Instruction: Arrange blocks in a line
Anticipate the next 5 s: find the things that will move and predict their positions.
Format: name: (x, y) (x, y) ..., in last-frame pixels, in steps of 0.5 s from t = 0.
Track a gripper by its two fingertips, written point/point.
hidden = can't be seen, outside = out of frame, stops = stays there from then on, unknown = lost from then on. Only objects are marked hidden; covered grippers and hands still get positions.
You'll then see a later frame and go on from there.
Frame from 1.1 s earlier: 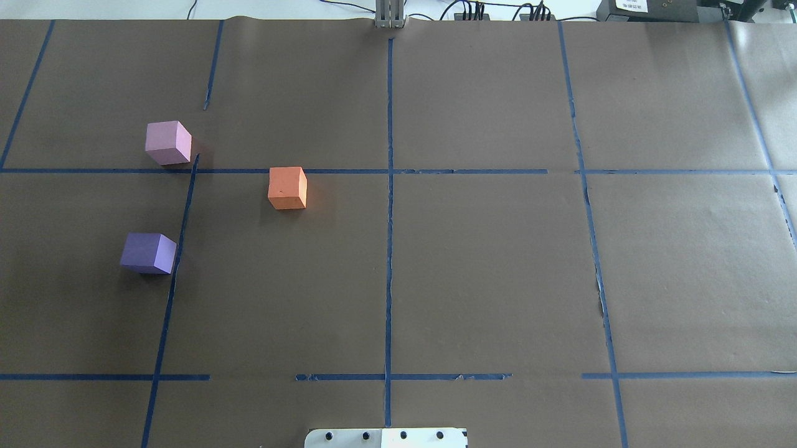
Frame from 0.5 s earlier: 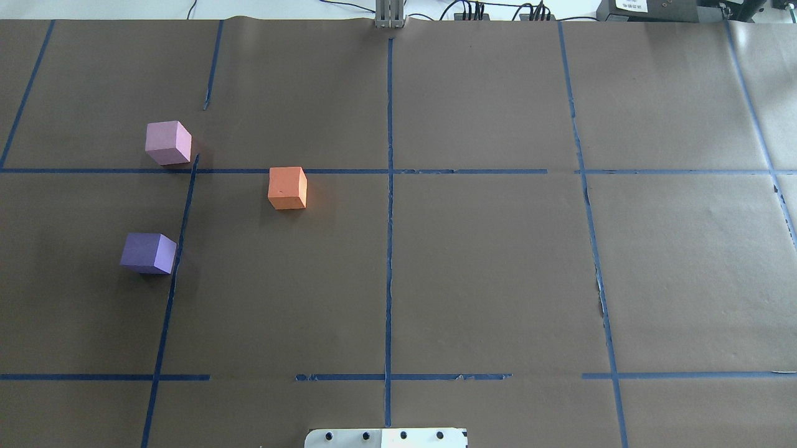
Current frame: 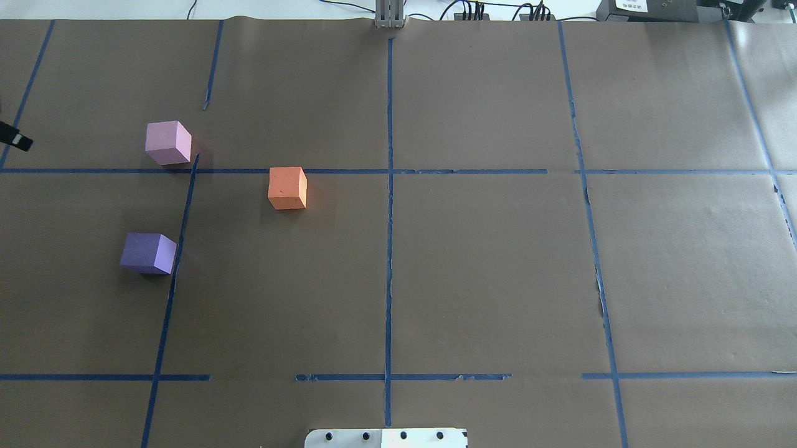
orange block: (288, 188) (288, 188) (288, 188) (289, 189) (286, 187) (267, 173) (204, 181) (178, 187) (170, 192) (162, 197) (162, 197)
robot's left gripper: (35, 130)/(74, 143) (199, 161)/(242, 162) (258, 179)/(302, 176) (274, 196)/(317, 192) (276, 203)/(317, 200) (265, 188)/(291, 186) (191, 192)/(216, 196) (149, 204)/(173, 210) (138, 204)/(179, 211) (89, 159)/(135, 167) outside

